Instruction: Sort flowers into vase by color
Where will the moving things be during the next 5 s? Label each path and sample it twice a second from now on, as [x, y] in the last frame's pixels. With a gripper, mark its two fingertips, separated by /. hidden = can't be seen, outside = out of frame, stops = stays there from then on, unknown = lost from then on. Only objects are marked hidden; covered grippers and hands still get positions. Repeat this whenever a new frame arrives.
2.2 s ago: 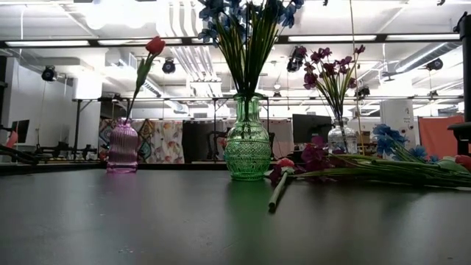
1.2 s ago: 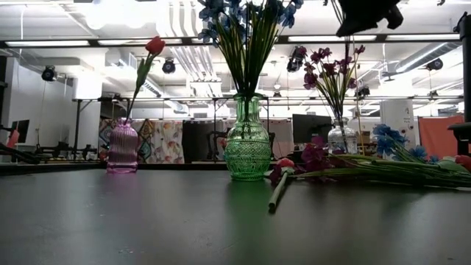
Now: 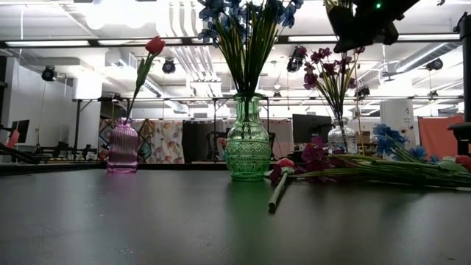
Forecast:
purple flower bunch: [342, 40] [341, 43] [341, 45] [341, 47] [341, 50] [337, 56] [331, 63] [327, 68] [328, 69] stops
right gripper: [334, 50]/[339, 52] [334, 59]/[339, 62] [336, 66]/[340, 69] [338, 72]/[342, 75] [339, 76]/[343, 79] [336, 83]/[340, 85] [330, 91]/[335, 94] [329, 91]/[335, 94] [330, 90]/[338, 93] [331, 88]/[340, 92] [332, 87]/[342, 92]

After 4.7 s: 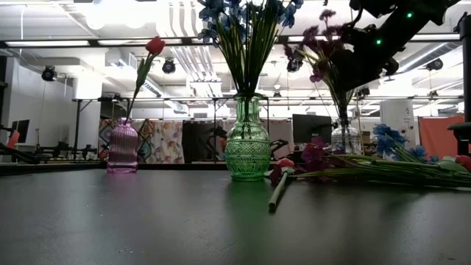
purple flower bunch: [329, 70] [331, 72] [335, 73] [337, 74] stops
red tulip: [282, 179] [282, 179] [282, 179] [282, 179] [282, 179] [282, 179] [288, 180] [280, 185] [300, 149] [324, 87] [339, 50]
purple flower bunch: [364, 167] [364, 167] [364, 167] [364, 167] [364, 167] [364, 167] [364, 167] [386, 166] stops
left gripper: outside outside outside outside [188, 58]/[200, 34] [238, 119]/[261, 109] [278, 187]/[314, 186] [278, 191]/[288, 191] [249, 128]/[256, 129] outside outside
right gripper: [331, 88]/[341, 92] [332, 87]/[343, 92] [335, 87]/[345, 92] [345, 91]/[355, 95] [352, 87]/[363, 92] [355, 79]/[364, 86] [356, 78]/[365, 87] [361, 79]/[366, 87] [364, 77]/[368, 85] [368, 75]/[373, 83] [372, 70]/[376, 77]

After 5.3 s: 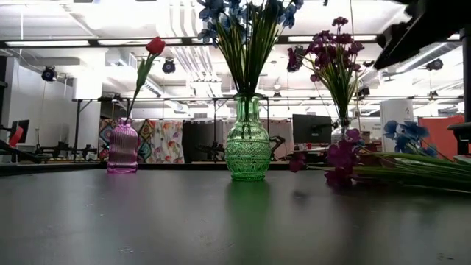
right gripper: [373, 66]/[378, 70] [392, 31]/[402, 44] [392, 28]/[404, 40] outside outside outside outside outside outside outside outside

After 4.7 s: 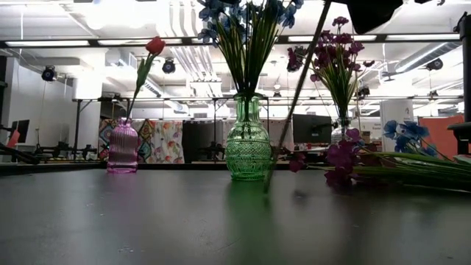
red tulip: [300, 84] [296, 79] [158, 37] [122, 42] [130, 42] [129, 43] [125, 45] [123, 51] [126, 57] [125, 62] [123, 70]
left gripper: outside outside outside outside outside outside [124, 4]/[131, 4] [121, 18]/[128, 18] [124, 27]/[130, 27] [123, 34]/[132, 33] [120, 40]/[135, 39]
right gripper: outside outside outside outside [290, 1]/[290, 24] [286, 2]/[288, 25] [281, 3]/[286, 25] [272, 12]/[283, 29] stops

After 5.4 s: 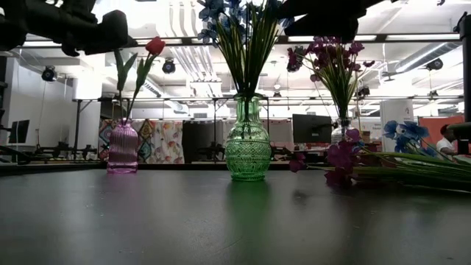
purple flower bunch: [386, 166] [386, 166] [386, 166] [386, 166] [386, 166] [386, 166] [386, 166] [386, 166] [386, 166] [386, 166] [370, 153]
left gripper: [118, 46]/[138, 44] [113, 37]/[135, 38] [106, 32]/[126, 30] [94, 30]/[106, 19] [82, 29]/[86, 8] [33, 22]/[37, 15] [10, 40]/[18, 38] [19, 46]/[27, 44] [28, 45]/[35, 43] [36, 43]/[42, 41] [44, 41]/[50, 39]
right gripper: [275, 14]/[284, 31] [278, 19]/[285, 36] [300, 34]/[306, 51] [351, 65]/[358, 84] [403, 97]/[410, 117] [452, 118]/[460, 131] [458, 142]/[468, 149] outside outside [458, 184]/[470, 189] [445, 175]/[458, 179]

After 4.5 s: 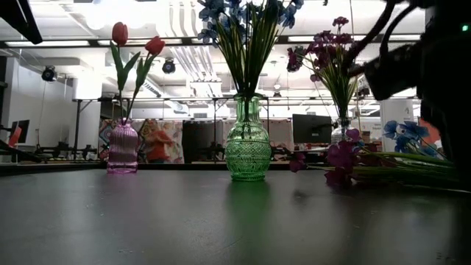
purple flower bunch: [386, 166] [370, 153] [359, 100] [357, 24] [358, 15] [356, 20] [339, 25] [337, 32] [343, 38] [344, 45] [344, 44]
left gripper: [36, 43]/[42, 41] [44, 41]/[50, 39] [50, 41]/[56, 38] [57, 42]/[63, 39] [70, 37]/[75, 34] [88, 29]/[93, 24] [96, 29]/[105, 22] [99, 29]/[110, 21] stops
right gripper: [458, 184]/[470, 189] [445, 175]/[458, 179] [432, 126]/[448, 128] [395, 42]/[411, 43] [352, 13]/[361, 16] [344, 5]/[350, 9] [331, 6]/[338, 9] [333, 23]/[340, 26] [338, 36]/[345, 39] [339, 44]/[346, 47] [339, 43]/[347, 46]

